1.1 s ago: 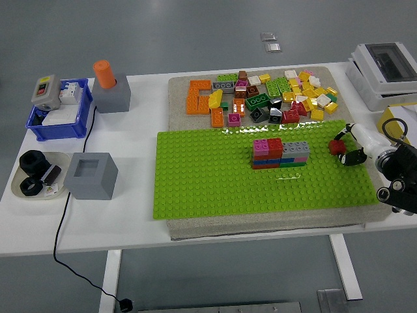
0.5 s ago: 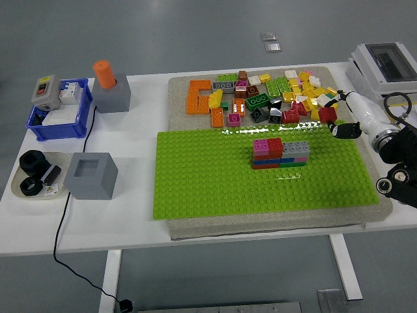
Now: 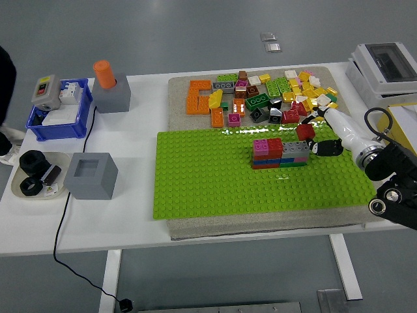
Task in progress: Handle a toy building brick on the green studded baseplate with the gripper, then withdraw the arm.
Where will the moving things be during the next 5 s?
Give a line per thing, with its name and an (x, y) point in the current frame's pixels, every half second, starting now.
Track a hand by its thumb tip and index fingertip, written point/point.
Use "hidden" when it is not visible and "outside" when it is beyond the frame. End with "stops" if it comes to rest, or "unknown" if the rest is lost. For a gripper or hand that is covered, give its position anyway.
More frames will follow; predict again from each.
red toy brick: (305, 132) (294, 139) (291, 143) stops
black toy brick: (275, 104) (275, 104) (275, 104) (285, 97) (293, 89) hidden (339, 143) (339, 143) (339, 143) (339, 143) hidden
white robot hand: (308, 141)/(302, 123) (296, 148)/(291, 130) (293, 152)/(287, 134) (292, 152)/(286, 135) (291, 153)/(285, 136) (291, 153)/(285, 136) (290, 154)/(285, 136) (289, 154)/(285, 133) (289, 155)/(285, 132) (293, 148)/(295, 117) (285, 158)/(289, 130)
human hand on the left: outside (106, 8)/(112, 12) (270, 80)/(263, 93) (290, 90)/(284, 98) (311, 92)/(307, 100) (323, 111)/(320, 122) (214, 28)/(207, 33) (214, 33)/(207, 39) (104, 50)/(98, 55) outside outside
human hand on the right: outside outside outside outside (354, 18)/(359, 25) outside (352, 22)/(351, 29) outside outside outside outside

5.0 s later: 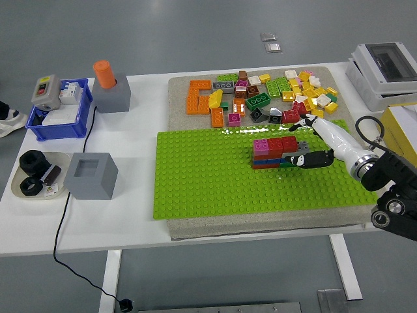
white robot hand: (285, 158)/(289, 130) (283, 155)/(285, 138) (283, 156)/(285, 142) (281, 156)/(284, 142) (282, 155)/(285, 142) (292, 145)/(296, 134) (326, 127)/(334, 110) (350, 128)/(369, 93) (358, 132)/(375, 97) (360, 136)/(372, 108) (341, 145)/(346, 117)

